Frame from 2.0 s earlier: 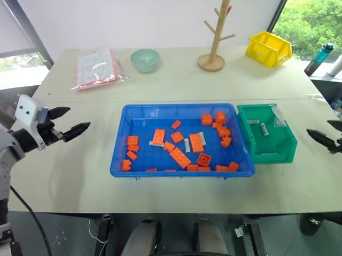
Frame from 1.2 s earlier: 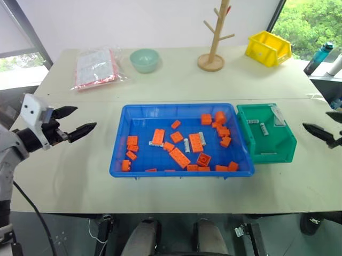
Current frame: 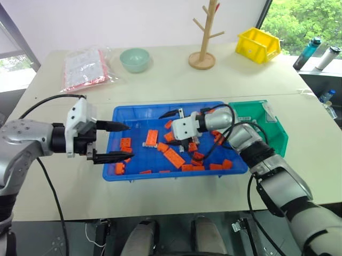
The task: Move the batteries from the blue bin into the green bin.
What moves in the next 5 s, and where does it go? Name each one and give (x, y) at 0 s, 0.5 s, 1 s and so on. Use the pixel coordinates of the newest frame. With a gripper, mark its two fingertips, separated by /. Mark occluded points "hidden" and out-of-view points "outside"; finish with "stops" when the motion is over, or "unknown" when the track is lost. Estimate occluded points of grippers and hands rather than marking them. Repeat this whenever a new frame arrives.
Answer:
grey battery: (150, 145) (149, 145) (144, 146) (143, 146) (144, 146) (144, 145) (143, 146) (143, 147) (143, 149) (141, 147) (199, 101)
long orange brick: (152, 138) (151, 138) (145, 135) (144, 135) (145, 135) (145, 134) (146, 133) (148, 126) (148, 127) (148, 126) (154, 126)
small orange brick: (163, 148) (160, 151) (159, 152) (158, 152) (159, 152) (159, 152) (159, 152) (161, 152) (161, 152) (163, 150) (170, 148)
left gripper: (130, 127)/(135, 155) (129, 125)/(135, 153) (128, 121)/(135, 148) (127, 122)/(133, 149) (125, 127)/(130, 154) (125, 127)/(130, 154) (126, 125)/(131, 152) (128, 125)/(133, 153) (128, 125)/(133, 152) (130, 123)/(134, 150) (133, 124)/(137, 150)
right gripper: (158, 118)/(165, 143) (150, 122)/(156, 146) (147, 130)/(159, 144) (145, 131)/(146, 147) (146, 140)/(143, 152) (147, 140)/(143, 150) (148, 139)/(144, 145) (150, 139)/(145, 149) (146, 139)/(141, 150) (146, 145)/(143, 150) (202, 101)/(198, 106)

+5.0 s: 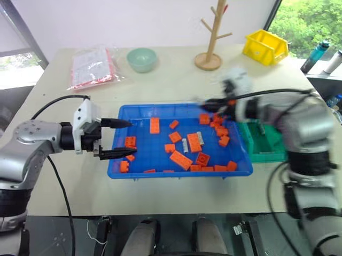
grey battery: (199, 101) (253, 128) (263, 151) hidden hidden hidden (268, 152) (267, 152) (265, 151) (266, 152) (269, 152)
grey battery: (185, 145) (184, 145) (183, 145) (184, 145) (182, 145) (196, 137) (252, 114) (260, 136) (262, 145) (263, 145) (265, 145)
grey battery: (200, 138) (199, 138) (197, 138) (199, 138) hidden hidden (217, 138) stops
left gripper: (133, 124)/(137, 150) (138, 118)/(144, 143) (139, 116)/(144, 141) (136, 115)/(143, 141) (133, 113)/(140, 140) (133, 110)/(141, 137) (137, 112)/(144, 139) (141, 112)/(147, 138) (142, 115)/(148, 142) (140, 112)/(147, 139) (140, 108)/(147, 135)
right gripper: (202, 101)/(198, 106) (254, 114)/(248, 120) (228, 90)/(215, 109) (182, 126)/(183, 149) (179, 132)/(182, 153) (195, 129)/(194, 144) (248, 103)/(240, 119) (224, 107)/(224, 130) (209, 124)/(219, 147) (207, 123)/(217, 145) (210, 127)/(219, 144)

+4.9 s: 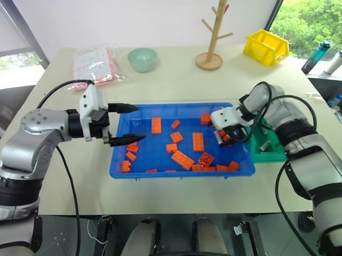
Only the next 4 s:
grey battery: (218, 138) (217, 136) (217, 134) (213, 133) (213, 133) (206, 137) (229, 101) (265, 131) (261, 132)
left gripper: (139, 108)/(146, 135) (142, 106)/(149, 133) (142, 105)/(149, 132) (146, 103)/(153, 130) (144, 105)/(151, 131) (144, 102)/(151, 129) (142, 101)/(150, 127) (133, 96)/(141, 121) (107, 95)/(117, 118)
right gripper: (209, 125)/(220, 145) (214, 133)/(216, 141) (214, 126)/(217, 135) (211, 125)/(219, 137) (207, 122)/(219, 137) (204, 135)/(208, 139) (231, 95)/(227, 102) (279, 114)/(267, 125) (307, 123)/(294, 137)

